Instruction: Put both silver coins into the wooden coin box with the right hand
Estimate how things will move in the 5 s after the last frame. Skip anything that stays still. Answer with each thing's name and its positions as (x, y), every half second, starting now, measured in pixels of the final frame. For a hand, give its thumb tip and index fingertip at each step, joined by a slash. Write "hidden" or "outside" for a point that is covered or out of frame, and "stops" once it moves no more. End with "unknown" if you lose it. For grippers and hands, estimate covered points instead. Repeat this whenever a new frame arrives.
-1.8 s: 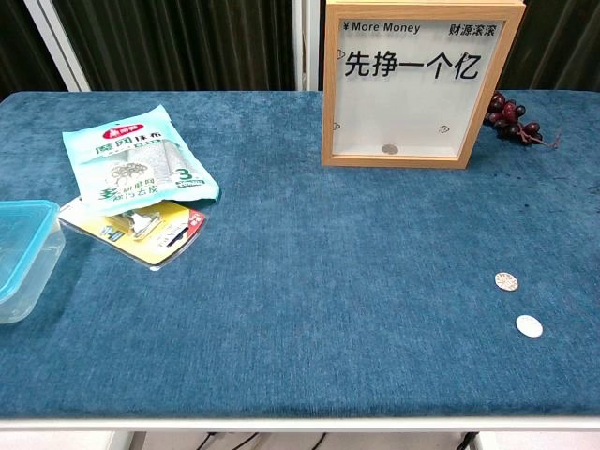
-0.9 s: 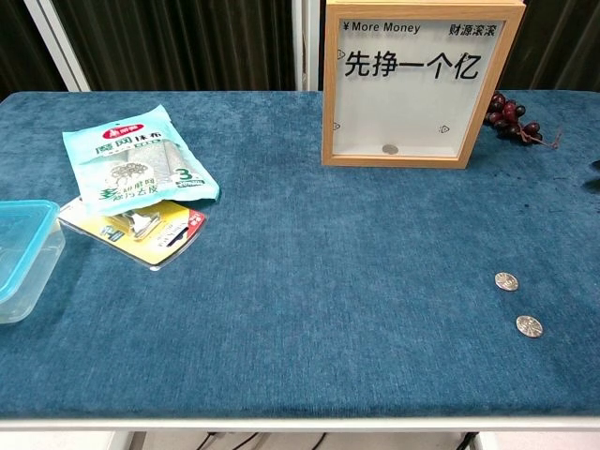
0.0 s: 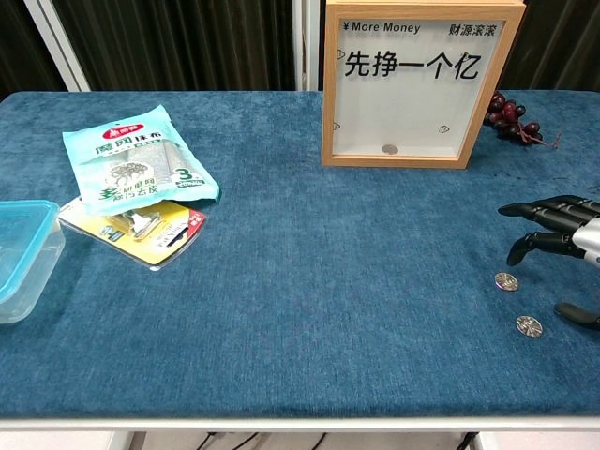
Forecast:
silver coin: (506, 281) (506, 281) (508, 282) (510, 281) (516, 284) (519, 290) (514, 294) (510, 298) (509, 274) hidden hidden
black and silver robot hand: (557, 307)/(511, 262) (547, 311)/(502, 266) (544, 309)/(500, 272) (538, 305)/(501, 277) (529, 297)/(508, 282) (519, 292)/(507, 282) (514, 295)/(484, 266) (509, 299)/(497, 282) (510, 275)/(511, 270) outside outside

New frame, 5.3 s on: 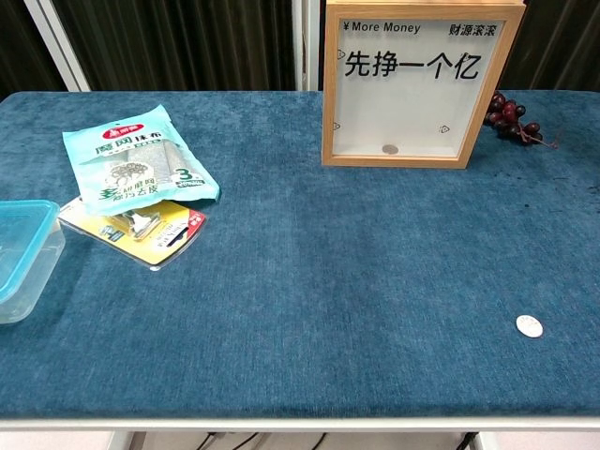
black and silver robot hand: outside outside outside (450, 0)/(448, 0) (449, 0)/(447, 0) (447, 0)/(445, 0) outside outside outside (592, 291)/(579, 244) (573, 352)/(526, 305)

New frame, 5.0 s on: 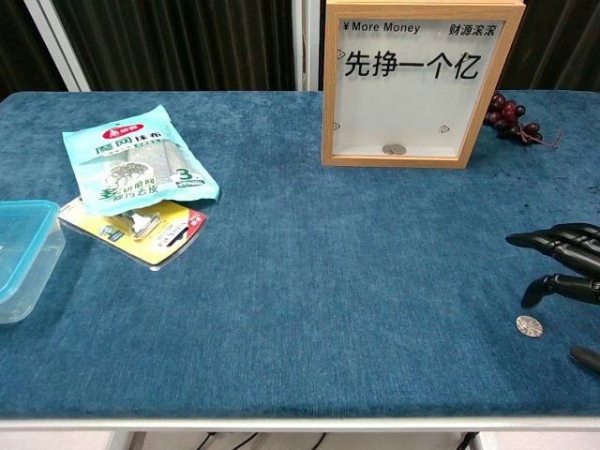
silver coin: (529, 326) (529, 326) (529, 326) (529, 326) (529, 325) (529, 324) (530, 322) (532, 322) (532, 324) (533, 322) (542, 249)
black and silver robot hand: (573, 352)/(526, 305) (567, 346)/(536, 312) (564, 349)/(532, 318) (558, 346)/(524, 320) (554, 344)/(521, 321) (551, 341)/(520, 322) (547, 338)/(520, 322) (539, 333)/(521, 322) (532, 328)/(521, 322) (532, 325)/(532, 320) (544, 253)/(542, 245)

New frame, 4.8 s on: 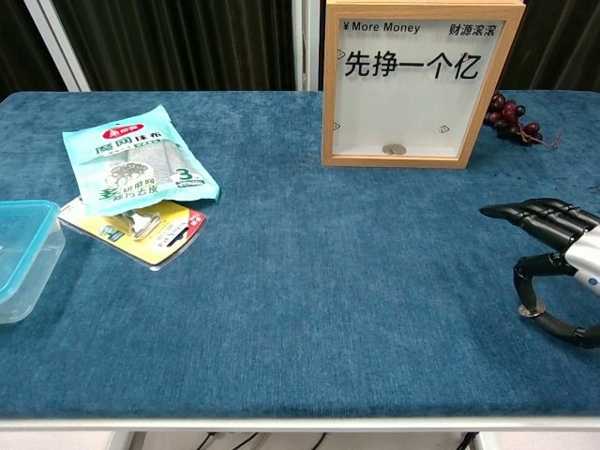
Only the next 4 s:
silver coin: (532, 308) (561, 131) hidden hidden hidden hidden hidden hidden (416, 150)
black and silver robot hand: (532, 312)/(532, 307) (568, 134)/(563, 123) outside outside (446, 0)/(444, 0) (445, 0)/(443, 0) (444, 0)/(442, 0) (443, 0)/(442, 0) outside

